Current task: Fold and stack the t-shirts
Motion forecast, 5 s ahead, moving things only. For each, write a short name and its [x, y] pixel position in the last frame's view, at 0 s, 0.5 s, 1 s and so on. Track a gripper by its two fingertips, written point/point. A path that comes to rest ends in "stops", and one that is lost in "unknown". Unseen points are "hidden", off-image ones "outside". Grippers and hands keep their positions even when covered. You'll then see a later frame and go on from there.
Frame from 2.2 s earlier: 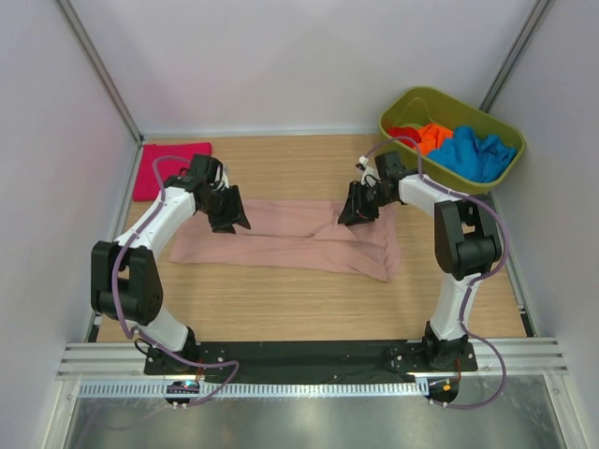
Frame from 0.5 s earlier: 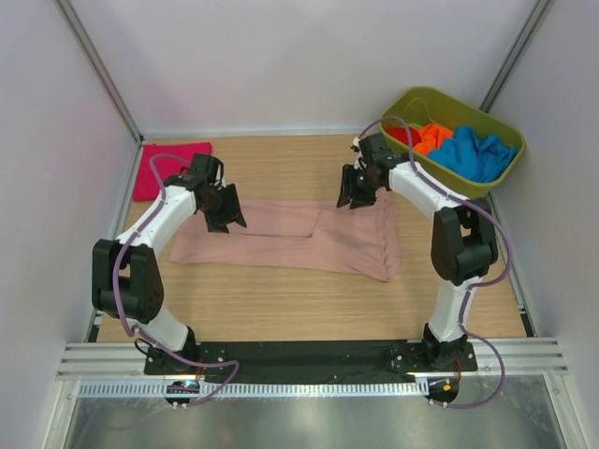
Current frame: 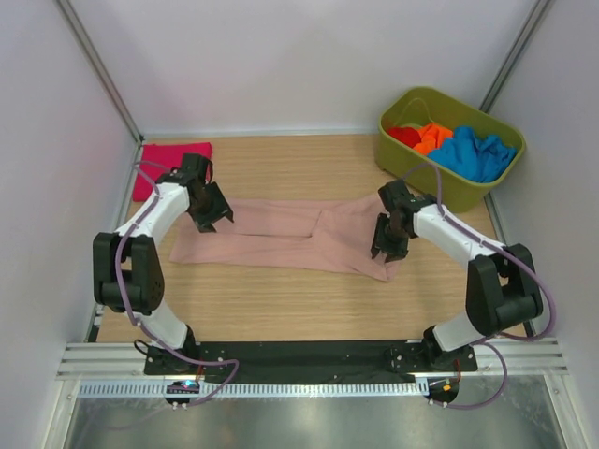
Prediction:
dusty pink t-shirt: [294, 235] [294, 235] [294, 235] [294, 235] [294, 235] [294, 235] [295, 236] [296, 243] stops
robot's left gripper: [217, 230]/[232, 220] [196, 253]/[210, 242] [182, 261]/[193, 251] [174, 261]/[174, 261] [163, 255]/[171, 246] [178, 263]/[188, 250] [183, 255]/[183, 254] [180, 258]/[180, 258] [167, 251]/[175, 242] [176, 224]/[185, 216] [179, 225]/[186, 220]
robot's right gripper: [374, 257]/[386, 260] [376, 275]/[389, 279] [377, 274]/[384, 276] [385, 278]/[385, 278] [386, 279]/[386, 279] [386, 280]/[386, 280] [390, 282]/[390, 282] [391, 289]/[391, 289] [385, 262]/[394, 266] [380, 210]/[390, 213] [379, 220]/[388, 223]

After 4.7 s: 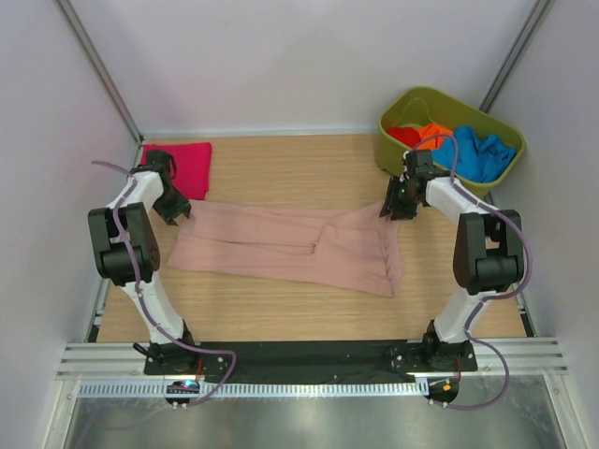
dusty pink t-shirt: [295, 247] [295, 247] [295, 247] [295, 248] [295, 248] [294, 248] [291, 250] [278, 244] [273, 236] [272, 233] [269, 227]
robot's left gripper: [178, 224]/[186, 217] [179, 224]/[185, 220] [176, 226]/[183, 222] [174, 227]/[180, 222] [171, 228]/[178, 223] [208, 215]/[217, 210] [199, 244]/[207, 239] [155, 256]/[164, 249] [171, 245]/[183, 236] [195, 266]/[208, 258] [193, 290]/[202, 279]
robot's right gripper: [381, 215]/[391, 218] [379, 220]/[387, 222] [382, 221]/[383, 221] [387, 229]/[387, 229] [387, 228]/[393, 231] [364, 230]/[376, 238] [366, 236]/[377, 246] [348, 222]/[362, 227] [318, 189]/[332, 190] [336, 197]/[351, 203] [339, 211]/[352, 217]

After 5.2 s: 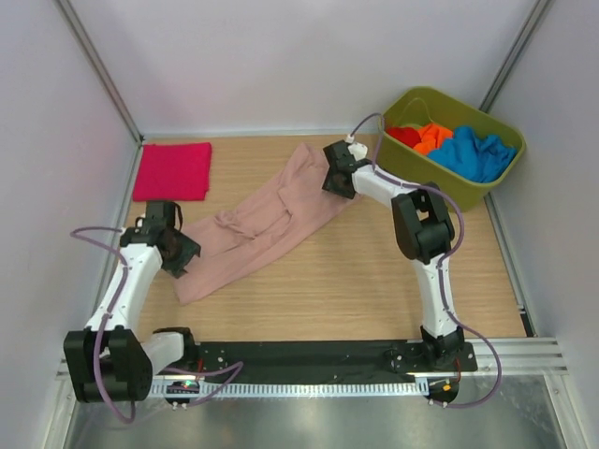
dusty pink t-shirt: [266, 222] [268, 216] [271, 215] [273, 219] [277, 226] stops
robot's left gripper: [186, 270]/[196, 256] [216, 263]/[232, 260] [236, 274]/[249, 276] [251, 284]/[251, 284] [294, 293]/[295, 293] [285, 290]/[296, 291] [278, 312]/[291, 317] [286, 321]/[290, 323] [300, 324]/[300, 324] [293, 272]/[303, 274] [192, 255]/[204, 250]
robot's right gripper: [331, 190]/[345, 194] [330, 171]/[344, 173] [339, 176]/[354, 181] [365, 183]/[381, 189] [384, 205]/[402, 211] [354, 206]/[364, 213] [338, 182]/[348, 191] [344, 174]/[350, 181] [337, 168]/[340, 170] [346, 178]/[358, 186] [302, 273]/[318, 277]

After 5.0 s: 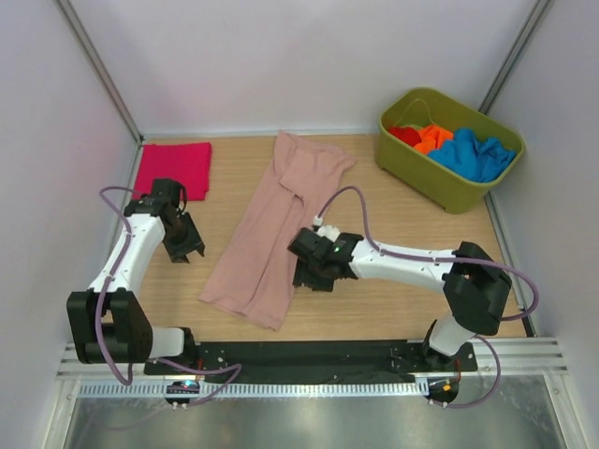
dusty pink t-shirt: [280, 229] [280, 229] [280, 229] [280, 229] [280, 229] [291, 237] [302, 245] stops
robot's left gripper: [191, 260]/[203, 254] [192, 256]/[205, 249] [188, 255]/[203, 247] [190, 254]/[205, 246] [192, 255]/[207, 247] [219, 270]/[235, 265] [235, 307]/[250, 302] [232, 240]/[247, 232] [224, 231]/[239, 223] [227, 234]/[241, 227] [229, 234]/[243, 227]
robot's right gripper: [298, 283]/[314, 287] [286, 316]/[301, 317] [290, 316]/[294, 316] [274, 320]/[284, 322] [279, 323]/[282, 324] [326, 331]/[326, 331] [352, 335]/[353, 335] [336, 269]/[350, 271] [296, 161]/[309, 162] [293, 166]/[304, 167] [287, 175]/[298, 175]

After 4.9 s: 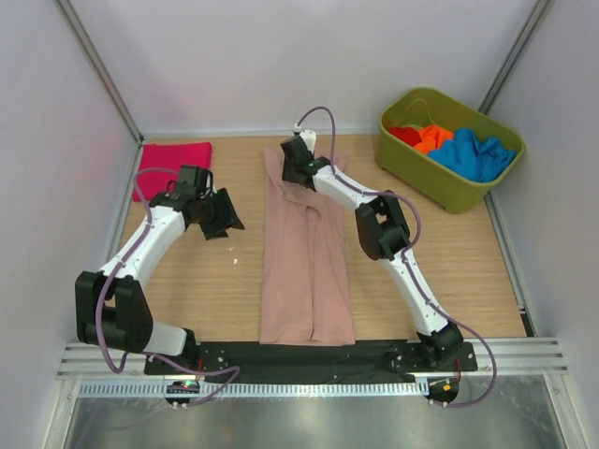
robot's right gripper: [287, 175]/[298, 176] [290, 174]/[296, 174] [291, 173]/[291, 173] [307, 171]/[307, 171] [374, 175]/[374, 175] [389, 201]/[389, 201] [386, 203]/[395, 207] [339, 156]/[348, 159] [327, 166]/[335, 167] [327, 164]/[333, 166] [329, 164]/[329, 164]

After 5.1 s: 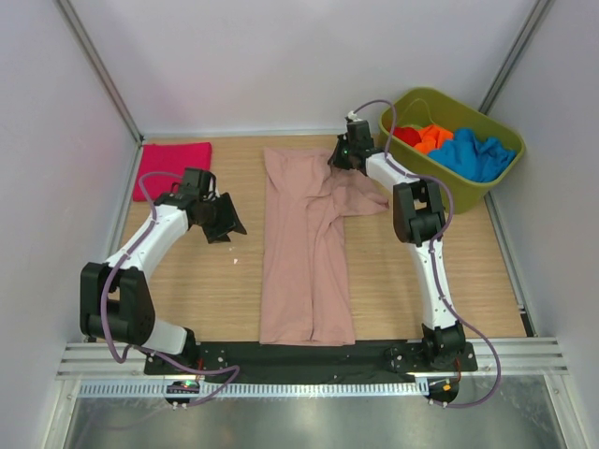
robot's right gripper: [329, 164]/[329, 164] [333, 157]/[333, 157] [334, 156]/[335, 156] [328, 159]/[334, 161] [325, 161]/[332, 162] [329, 162]/[329, 162] [338, 147]/[338, 147] [347, 161]/[347, 161] [352, 165]/[352, 165] [353, 170]/[353, 170] [356, 174]/[356, 174]

